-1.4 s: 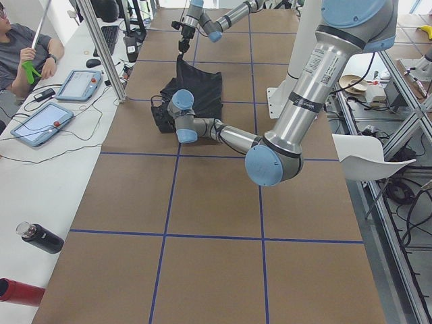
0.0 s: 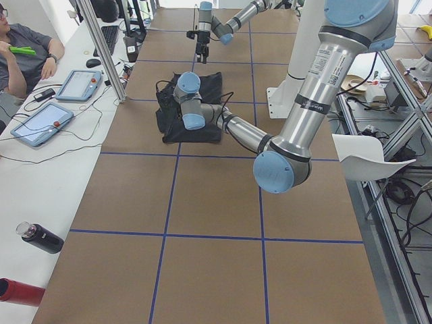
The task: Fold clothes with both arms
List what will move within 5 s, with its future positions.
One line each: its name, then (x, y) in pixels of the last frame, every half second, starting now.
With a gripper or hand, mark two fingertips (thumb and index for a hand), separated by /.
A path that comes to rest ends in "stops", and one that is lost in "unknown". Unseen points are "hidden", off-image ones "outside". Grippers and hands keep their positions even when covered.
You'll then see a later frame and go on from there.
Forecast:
black shirt: (190, 109) (190, 109) (190, 109) (190, 109) (192, 108) (195, 108) (198, 107) (210, 105) (225, 103) (234, 101) (234, 101)
robot's left gripper: (179, 115)/(173, 98) (180, 112)/(174, 95) (180, 112)/(174, 95) (180, 112)/(174, 95) (180, 113)/(174, 96) (180, 113)/(174, 96) (180, 114)/(174, 97) (181, 115)/(175, 98) (182, 118)/(176, 101) (189, 121)/(183, 104) (215, 130)/(208, 114)
robot's right gripper: (203, 65)/(208, 66) (214, 72)/(219, 71) (217, 73)/(222, 72) (219, 75)/(223, 74) (220, 73)/(221, 73) (221, 73)/(221, 73) (238, 74)/(239, 74) (273, 73)/(273, 73) (284, 70)/(285, 70) (269, 68)/(272, 67) (249, 66)/(254, 67)

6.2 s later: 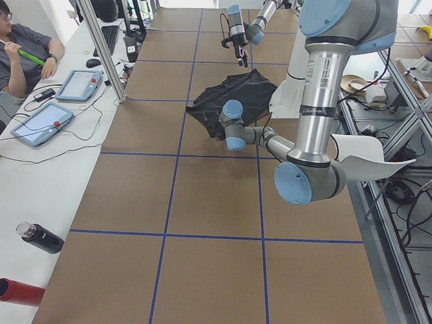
black shirt: (234, 101) (234, 101) (234, 101) (234, 101) (234, 101) (229, 100) (223, 99) (214, 100) (203, 102) (201, 103) (198, 105)
robot's left gripper: (224, 138)/(217, 125) (223, 138)/(217, 126) (225, 138)/(219, 126) (224, 136)/(220, 128) (224, 130)/(224, 130) (213, 128)/(213, 127) (190, 116)/(190, 116) (168, 113)/(168, 113) (155, 105)/(155, 105) (156, 107)/(154, 99) (163, 119)/(160, 102)
robot's right gripper: (242, 66)/(246, 67) (242, 66)/(246, 67) (242, 66)/(246, 67) (242, 66)/(246, 67) (241, 65)/(246, 67) (239, 64)/(244, 66) (236, 62)/(241, 64) (234, 62)/(240, 64) (233, 61)/(239, 63) (231, 61)/(234, 63) (228, 66)/(228, 65)

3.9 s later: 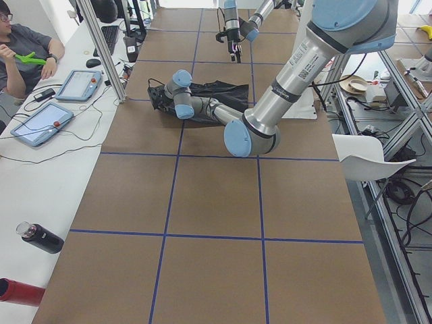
hand on the left: (12, 51)/(15, 55) (13, 50)/(15, 55) (14, 49)/(15, 54) (15, 49)/(15, 54) (12, 51)/(14, 55) (9, 49)/(10, 54) (11, 50)/(13, 54) (14, 51)/(17, 56) (15, 53)/(18, 57) (19, 52)/(21, 56) (22, 51)/(25, 55)
robot's left gripper: (157, 106)/(157, 106) (154, 106)/(153, 101) (161, 115)/(158, 99) (171, 125)/(169, 108) (180, 130)/(179, 112) stops
robot's right gripper: (234, 61)/(239, 63) (232, 60)/(236, 62) (229, 64)/(230, 64) (227, 72)/(225, 70) (232, 82)/(229, 76) (239, 87)/(234, 79) (242, 89)/(236, 79) (241, 89)/(236, 80) (237, 88)/(232, 78) (231, 84)/(227, 74) (228, 84)/(224, 75)

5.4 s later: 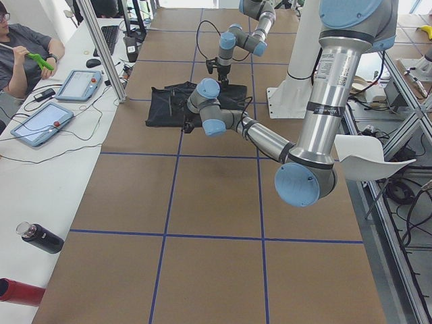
green-handled grabber tool: (24, 53) (22, 55) (21, 56) (21, 55) (22, 55) (22, 55) (23, 55) (21, 56) (17, 58) (14, 59) (12, 61)
hand on the left: (26, 50)/(28, 54) (24, 51)/(26, 55) (22, 52)/(24, 56) (22, 52)/(24, 56) (24, 51)/(26, 56) (24, 51)/(26, 56) (24, 51)/(27, 55) (20, 51)/(22, 55) (13, 51)/(16, 55) (9, 52)/(12, 56) (7, 53)/(9, 58)
robot's right gripper: (224, 91)/(220, 81) (224, 91)/(220, 81) (223, 89)/(219, 79) (220, 85)/(217, 75) (217, 81)/(213, 71) (209, 87)/(206, 77) (211, 92)/(207, 82) (210, 89)/(206, 80) (207, 84)/(204, 75) (202, 81)/(199, 72) (192, 83)/(188, 74)

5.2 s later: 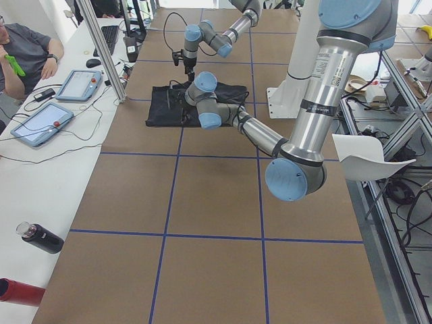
green-handled grabber tool: (11, 62) (12, 61) (13, 60) (15, 59) (16, 58) (18, 58) (19, 58) (20, 57) (19, 57) (18, 57) (16, 59)
hand on the left: (6, 54)/(8, 58) (6, 52)/(8, 57) (7, 51)/(9, 56) (10, 51)/(12, 56) (13, 51)/(16, 55) (16, 51)/(18, 56) (18, 52)/(20, 56) (20, 52)/(22, 57) (18, 51)/(21, 56) (16, 51)/(18, 56) (11, 51)/(13, 56)
robot's left gripper: (181, 120)/(179, 103) (180, 116)/(178, 98) (179, 112)/(178, 95) (179, 109)/(178, 92) (180, 107)/(179, 89) (194, 102)/(192, 84) (222, 102)/(216, 86) (233, 112)/(227, 97) (241, 118)/(234, 103) (248, 123)/(242, 109) (249, 125)/(242, 111)
robot's right gripper: (189, 85)/(186, 75) (183, 89)/(180, 80) (181, 90)/(178, 80) (178, 85)/(175, 75) (177, 82)/(174, 72) (189, 75)/(187, 67) (209, 71)/(208, 65) (220, 71)/(220, 66) (228, 73)/(227, 68) stops

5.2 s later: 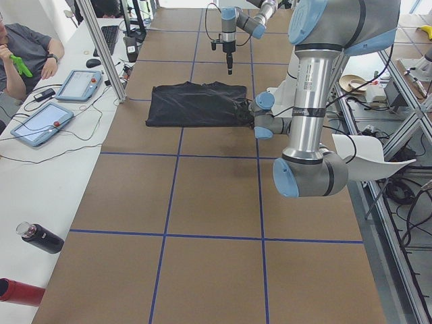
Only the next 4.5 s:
hand on the left: (9, 51)/(11, 56) (11, 52)/(13, 56) (12, 52)/(14, 57) (14, 52)/(16, 56) (16, 51)/(18, 56) stops
robot's left gripper: (249, 125)/(242, 111) (247, 122)/(243, 113) (244, 117)/(244, 116) stops
robot's right gripper: (230, 74)/(230, 69) (230, 74)/(230, 69) (231, 74)/(230, 69) (237, 82)/(238, 75) (241, 88)/(242, 80) (240, 89)/(241, 80) (239, 91)/(240, 82) stops

